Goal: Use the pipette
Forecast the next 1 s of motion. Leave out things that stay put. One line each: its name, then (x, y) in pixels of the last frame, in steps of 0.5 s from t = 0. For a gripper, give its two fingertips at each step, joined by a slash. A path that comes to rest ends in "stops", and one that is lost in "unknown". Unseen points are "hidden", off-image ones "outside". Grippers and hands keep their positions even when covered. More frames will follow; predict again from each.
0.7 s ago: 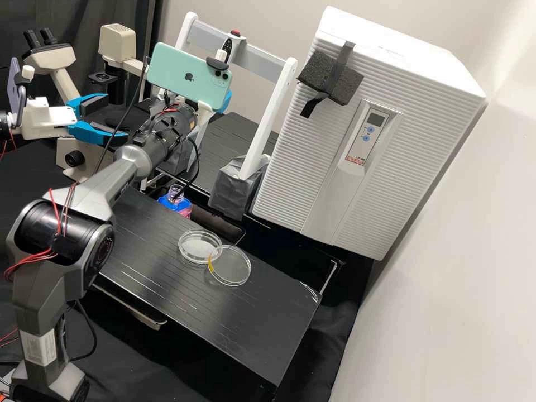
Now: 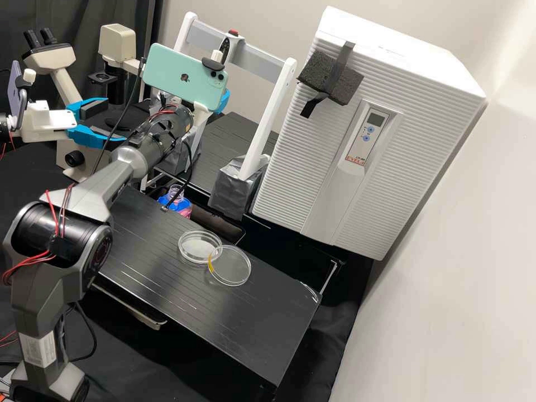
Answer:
robot's right gripper: (244, 101)/(185, 72) (246, 100)/(186, 71) (238, 98)/(174, 68)

